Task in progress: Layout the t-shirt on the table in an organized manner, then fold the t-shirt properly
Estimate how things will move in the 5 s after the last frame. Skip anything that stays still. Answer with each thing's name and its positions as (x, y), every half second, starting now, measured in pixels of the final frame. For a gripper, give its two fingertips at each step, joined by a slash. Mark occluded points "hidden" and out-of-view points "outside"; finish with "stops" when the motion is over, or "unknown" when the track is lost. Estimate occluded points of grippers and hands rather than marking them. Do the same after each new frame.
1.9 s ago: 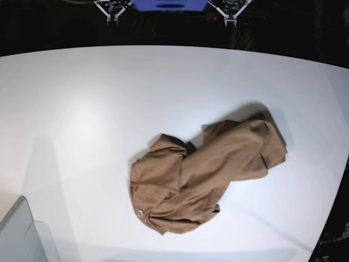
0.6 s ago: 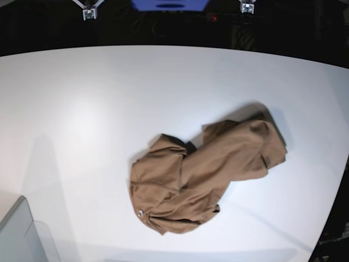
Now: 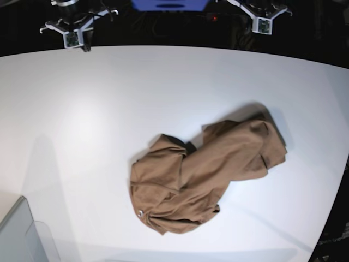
brown t-shirt: (201, 172) (201, 172) (201, 172) (201, 172) (201, 172) (202, 172) (218, 161) (239, 148) (238, 146) (231, 141) (224, 135)
robot's left gripper: (244, 31)/(244, 31) (250, 68)/(245, 68) (292, 118)/(266, 121) (289, 124)/(267, 132) (292, 132)/(273, 142) (277, 144)/(274, 146) (323, 128)/(323, 128) (335, 106)/(335, 107) (334, 100)/(334, 100) (334, 98)/(333, 99) (339, 109)/(338, 110)
robot's right gripper: (89, 47)/(88, 47) (98, 87)/(96, 87) (108, 89)/(94, 90) (108, 87)/(93, 88) (108, 86)/(93, 86) (108, 82)/(93, 83) (106, 102)/(91, 103) (172, 130)/(150, 135) (191, 132)/(167, 139) (166, 139)/(162, 139) (138, 136)/(137, 137)

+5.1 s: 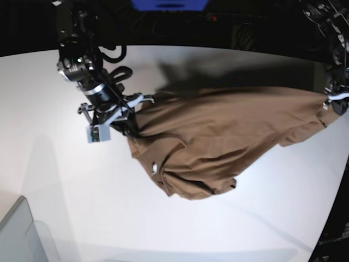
brown t-shirt: (222, 134) (224, 157) (226, 179) (211, 185) (197, 190) (187, 188) (179, 186) (180, 184) (178, 184) (179, 183) (185, 178)
robot's left gripper: (339, 113)/(339, 113) (345, 137)/(344, 137) (340, 215)/(339, 216) outside (347, 210)/(347, 211) (295, 222)/(294, 222) (258, 238)/(256, 240) (282, 200)/(273, 211) (293, 153)/(282, 163) (270, 162)/(266, 164) (276, 171)/(274, 172)
robot's right gripper: (135, 133)/(133, 133) (109, 139)/(107, 139) (100, 205)/(98, 205) (85, 242)/(84, 241) (56, 230)/(54, 229) (79, 231)/(77, 230) (86, 232)/(79, 227) (89, 190)/(72, 182) (85, 146)/(68, 139) (86, 134)/(69, 126) (101, 146)/(84, 139)

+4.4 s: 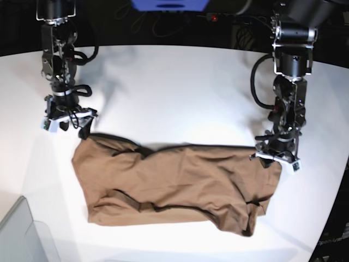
brown t-shirt: (178, 184) (184, 179) (190, 174) (196, 168) (191, 170) (187, 170) (185, 170) (184, 169) (179, 163) (171, 153) (169, 151)
robot's left gripper: (273, 161)/(262, 166) (275, 165)/(273, 165) (275, 168)/(274, 169) (301, 183)/(300, 183) (291, 182)/(290, 183) (296, 180)/(288, 187) (296, 180)/(287, 187) (295, 176)/(287, 183) (296, 167)/(287, 173) (308, 122)/(301, 129) (290, 133)/(281, 139)
robot's right gripper: (85, 137)/(69, 130) (97, 146)/(80, 139) (100, 130)/(98, 130) (83, 159)/(81, 159) (90, 179)/(85, 178) (103, 155)/(85, 148) (133, 146)/(115, 141) (131, 145)/(129, 144) (116, 133)/(115, 132) (100, 114)/(99, 114) (101, 112)/(100, 112)

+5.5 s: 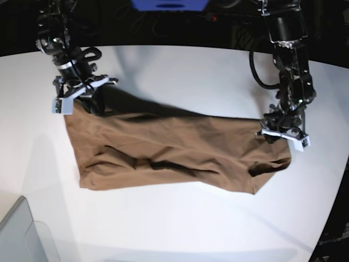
brown t-shirt: (169, 151) (167, 157) (165, 162) (165, 165) (170, 166) (174, 166) (174, 166) (173, 166) (172, 166) (178, 145) (180, 137)
robot's left gripper: (277, 137)/(267, 142) (283, 175)/(282, 175) (257, 203)/(257, 204) (257, 199)/(250, 203) (264, 181)/(250, 188) (263, 166)/(250, 173) (262, 166)/(249, 173) (250, 171)/(244, 174) (260, 179)/(260, 180) (297, 119)/(296, 120) (297, 101)/(296, 101)
robot's right gripper: (102, 112)/(100, 112) (97, 124)/(95, 124) (87, 146)/(85, 145) (84, 159)/(83, 159) (86, 155)/(84, 155) (86, 152)/(85, 152) (87, 150)/(85, 150) (89, 150)/(87, 150) (86, 150)/(85, 149) (103, 121)/(101, 121) (107, 71)/(106, 72)

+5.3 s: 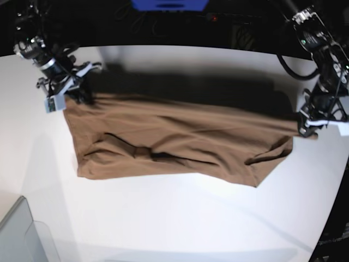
brown t-shirt: (179, 138) (172, 191) (169, 188) (166, 185) (167, 166) (167, 159) (166, 156) stops
robot's left gripper: (305, 134)/(305, 135) (278, 238)/(277, 238) outside (284, 194)/(283, 195) (273, 129)/(273, 129) (274, 112)/(269, 117) (305, 119)/(298, 129) (268, 131)/(260, 140) (269, 127)/(261, 137) (273, 128)/(264, 137) (273, 130)/(264, 139)
robot's right gripper: (88, 100)/(87, 101) (64, 218)/(63, 219) outside (84, 171)/(83, 171) (109, 107)/(108, 107) (111, 101)/(104, 102) (89, 90)/(82, 90) (79, 80)/(72, 79) (70, 112)/(63, 111) (78, 115)/(71, 115) (98, 85)/(92, 84)

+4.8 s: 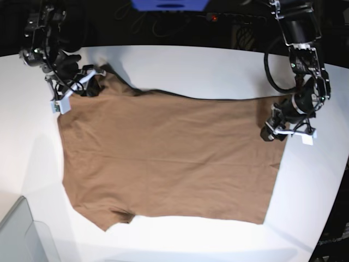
robot's left gripper: (273, 128)/(264, 138) (273, 130)/(264, 140) (276, 137)/(267, 146) (278, 138)/(269, 147) (280, 121)/(268, 128) (298, 102)/(288, 111) (297, 92)/(282, 99) (280, 93)/(262, 97) (287, 92)/(271, 97) (283, 94)/(275, 97) (278, 95)/(277, 95)
robot's right gripper: (97, 93)/(90, 93) (111, 74)/(105, 74) (97, 65)/(90, 65) (72, 71)/(65, 71) (68, 75)/(61, 74) (71, 80)/(64, 80) (75, 79)/(65, 78) (75, 79)/(65, 78) (75, 78)/(65, 78) (75, 78)/(65, 78) (79, 80)/(65, 80)

